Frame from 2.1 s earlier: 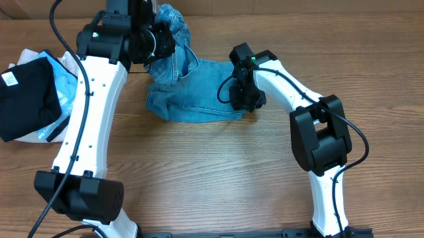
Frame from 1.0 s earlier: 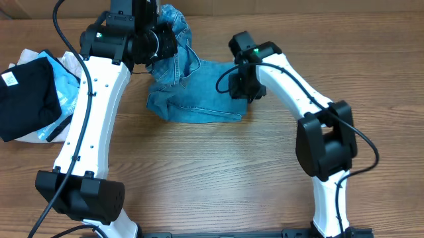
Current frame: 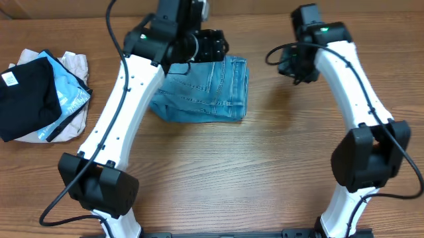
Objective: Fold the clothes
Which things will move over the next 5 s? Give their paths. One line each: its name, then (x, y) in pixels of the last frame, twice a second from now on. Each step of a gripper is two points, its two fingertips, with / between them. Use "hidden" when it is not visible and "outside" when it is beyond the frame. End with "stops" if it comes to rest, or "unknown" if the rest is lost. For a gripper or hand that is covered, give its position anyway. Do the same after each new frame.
blue denim jeans: (199, 89) (198, 87) (197, 87) (196, 87) (195, 88) (194, 90) (196, 90) (198, 91) (198, 96) (198, 100) (210, 103)
robot's left gripper: (200, 49)/(225, 46) (145, 66)/(168, 58) (156, 74)/(158, 73) (164, 109)/(164, 109) (163, 121)/(163, 120) (159, 126)/(159, 126) (138, 63)/(147, 62) (148, 53)/(159, 52) (154, 77)/(167, 75) (158, 120)/(160, 119) (164, 113)/(174, 111)
robot's right gripper: (284, 73)/(297, 77) (268, 78)/(285, 83) (237, 88)/(246, 91) (218, 108)/(226, 111) (222, 114)/(229, 119) (227, 111)/(235, 116) (264, 72)/(277, 75) (238, 88)/(253, 88) (228, 114)/(243, 114) (230, 91)/(250, 90) (256, 75)/(278, 76)

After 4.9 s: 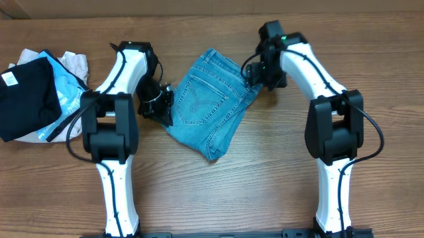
blue denim jeans: (210, 103) (208, 103) (207, 102) (208, 106) (198, 105) (154, 99) (93, 92) (32, 85) (32, 96) (25, 104) (14, 114)
robot's left gripper: (169, 123)/(172, 122) (155, 38)/(181, 40) (181, 63)/(202, 63) (206, 78)/(216, 78) (204, 80)/(205, 80) (136, 39)/(138, 40) (44, 32)/(47, 31) outside outside/(3, 66) outside outside/(0, 27)
robot's right gripper: (251, 84)/(272, 84) (255, 65)/(277, 64) (252, 73)/(276, 72) (254, 71)/(279, 70) (255, 71)/(280, 70) (275, 68)/(301, 70) (284, 65)/(310, 68) stops

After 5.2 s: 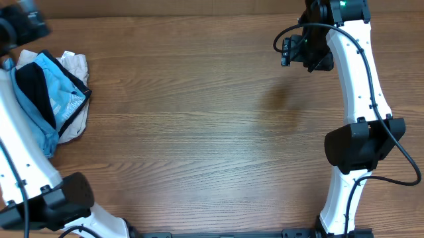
robot's left gripper: (6, 29)/(48, 14) (97, 5)/(141, 11) (114, 34)/(148, 39) (111, 51)/(146, 59) (102, 111)/(144, 120) (89, 146)/(134, 151) stops
robot's right gripper: (284, 66)/(310, 69) (276, 34)/(308, 37) (294, 42)/(327, 48) (321, 37)/(362, 46) (332, 59)/(376, 68) (314, 125)/(350, 134) (312, 136)/(348, 145) (312, 140)/(348, 149) (311, 126)/(347, 130) (303, 128)/(338, 125) (303, 132)/(337, 128)

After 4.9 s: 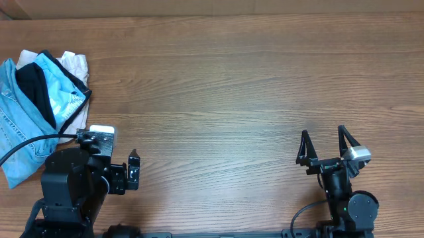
robot's left gripper: (91, 147)/(135, 151) (91, 147)/(135, 151) (91, 147)/(135, 151) (92, 148)/(135, 152) (105, 153)/(145, 156) (111, 134)/(149, 136) (115, 138)/(152, 142) stops

